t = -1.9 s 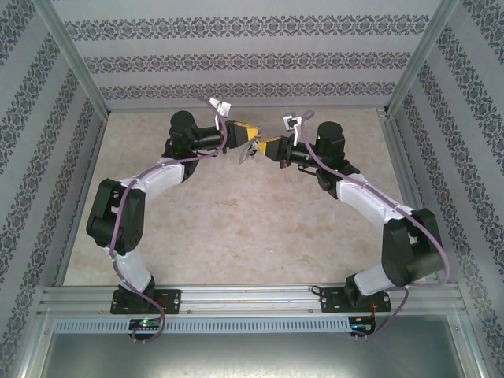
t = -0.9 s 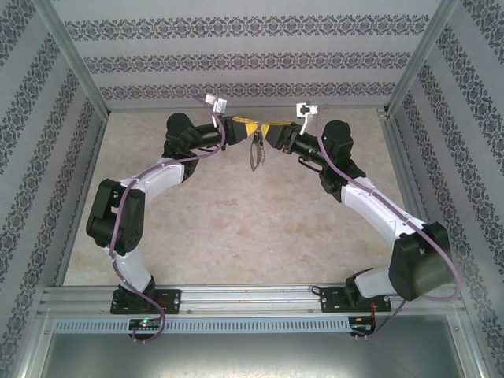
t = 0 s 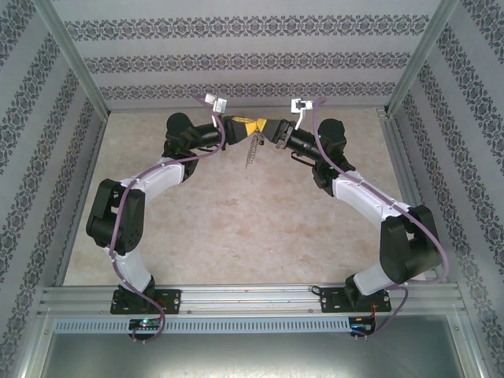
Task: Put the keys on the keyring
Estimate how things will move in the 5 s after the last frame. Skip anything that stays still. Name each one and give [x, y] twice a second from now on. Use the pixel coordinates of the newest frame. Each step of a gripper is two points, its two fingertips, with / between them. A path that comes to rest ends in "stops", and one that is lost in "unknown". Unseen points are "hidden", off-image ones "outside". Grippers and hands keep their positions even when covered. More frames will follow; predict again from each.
metal keyring plate with small rings: [252, 150] [252, 150] [251, 151] [260, 147] [263, 156] [262, 160] [258, 162] [257, 163] [260, 164] [264, 162] [261, 156]
black-headed key: [261, 141] [260, 142] [261, 143] [263, 142] [267, 151] [268, 155] [266, 155] [265, 154] [266, 154] [268, 152] [268, 147]
robot's left gripper: [256, 125]/[256, 125] [256, 125]/[256, 125] [256, 124]/[256, 127] [250, 123]/[251, 127] [251, 133]/[252, 137] [255, 134]/[255, 138] [258, 137]/[259, 141] [262, 141]/[263, 144] [262, 142]/[263, 143] [263, 138]/[263, 138] [261, 135]/[261, 135]
robot's right gripper: [258, 122]/[259, 122] [257, 124]/[258, 124] [260, 125]/[260, 125] [263, 123]/[263, 123] [266, 136]/[266, 136] [265, 139]/[265, 139] [264, 139]/[264, 139] [263, 138]/[263, 138] [263, 138]/[263, 138] [268, 135]/[273, 131] [277, 147]/[284, 143]

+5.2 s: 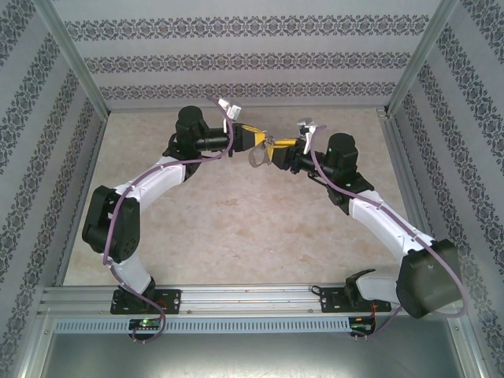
black-headed key: [268, 145] [264, 149] [262, 150] [261, 150] [255, 150] [255, 148] [263, 143] stops
robot's left gripper: [264, 136]/[264, 136] [264, 136]/[264, 136] [264, 136]/[264, 136] [263, 133]/[263, 134] [263, 132]/[263, 133] [261, 131]/[261, 132] [261, 129]/[262, 129] [261, 129]/[261, 129] stops
robot's right gripper: [269, 148]/[276, 144] [266, 149]/[269, 147] [266, 148]/[266, 148] [266, 148]/[266, 148] [263, 149]/[263, 149] [256, 147]/[256, 147] [282, 144]/[286, 142] [273, 128]/[276, 128] [264, 127]/[264, 127] [264, 127]/[264, 127] [272, 125]/[272, 125]

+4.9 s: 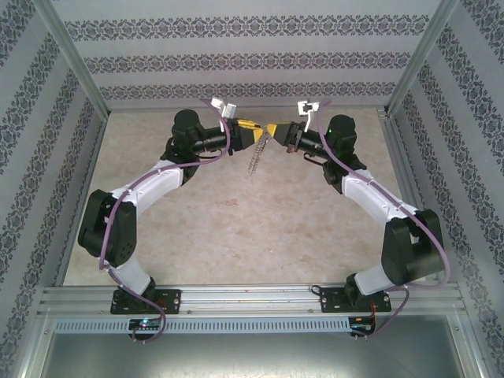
metal keyring plate with small rings: [257, 154] [268, 151] [269, 155] [266, 158] [257, 165] [258, 159] [265, 154] [265, 152] [266, 151] [266, 151] [260, 152]
black-headed key: [264, 143] [270, 142] [266, 152] [266, 152] [268, 151] [267, 152] [268, 150] [268, 147] [269, 143] stops
robot's left gripper: [259, 127]/[262, 131] [251, 120]/[254, 126] [255, 129]/[256, 134] [260, 134]/[261, 139] [264, 137]/[265, 141] [266, 138]/[266, 141] [266, 136]/[266, 138] [267, 134]/[267, 134] [265, 133]/[265, 134] stops
robot's right gripper: [269, 127]/[269, 127] [273, 125]/[273, 125] [267, 136]/[267, 136] [266, 137]/[266, 137] [266, 135]/[266, 135] [266, 135]/[266, 135] [266, 134]/[266, 134] [269, 131]/[273, 128] [284, 137]/[288, 135] [272, 141]/[277, 139] [268, 140]/[269, 140]

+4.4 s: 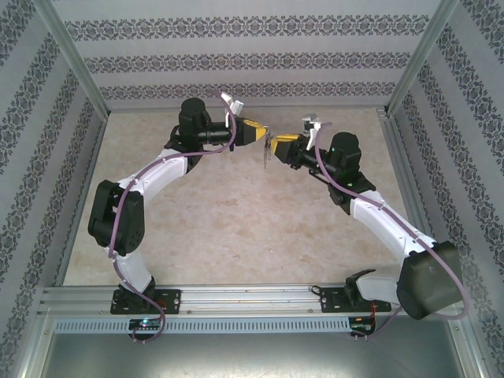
metal keyring plate with small rings: [267, 150] [262, 152] [257, 151] [255, 148] [253, 145] [256, 145] [266, 150] [266, 148] [259, 145] [261, 149] [266, 155]
robot's right gripper: [272, 141]/[277, 139] [267, 140]/[270, 139] [268, 141]/[268, 141] [261, 142]/[261, 142] [257, 137]/[257, 137] [259, 141]/[262, 140] [282, 132]/[289, 129] [274, 126]/[278, 125] [268, 125]/[271, 124] [266, 122]/[267, 122] [270, 127]/[270, 127]

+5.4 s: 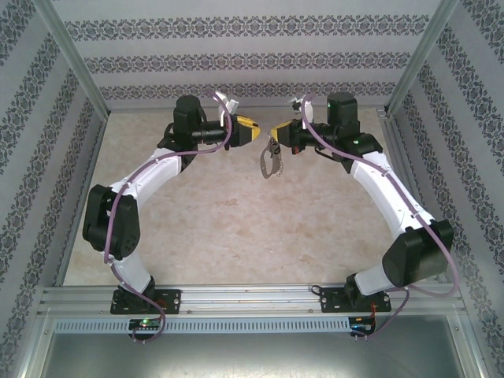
robot's left gripper: [257, 126]/[259, 131] [260, 134]/[262, 139] [266, 139]/[267, 143] [267, 141]/[268, 144] [268, 141]/[268, 141] [270, 138]/[270, 138] [270, 138]/[270, 139] [270, 137]/[270, 138] [269, 133]/[269, 134] stops
robot's right gripper: [272, 132]/[272, 132] [269, 142]/[269, 142] [269, 141]/[269, 141] [269, 141]/[269, 141] [270, 140]/[270, 140] [271, 136]/[271, 136] [274, 134]/[279, 131] [293, 141]/[301, 138] [275, 150]/[282, 148] [269, 149]/[276, 146] [279, 148]/[286, 146]

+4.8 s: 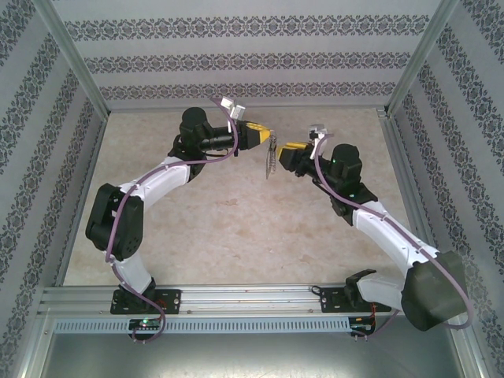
metal keyring plate with small rings: [271, 158] [264, 154] [260, 153] [265, 156] [268, 159] stops
robot's right gripper: [279, 148]/[286, 146] [273, 151]/[280, 148] [265, 146]/[271, 144] [269, 144]/[270, 144] [273, 147]/[274, 147] [271, 152]/[272, 151] [271, 147]/[272, 146] [270, 145]/[270, 145] [273, 149]/[273, 149] [268, 153]/[268, 153] [272, 151]/[273, 150]

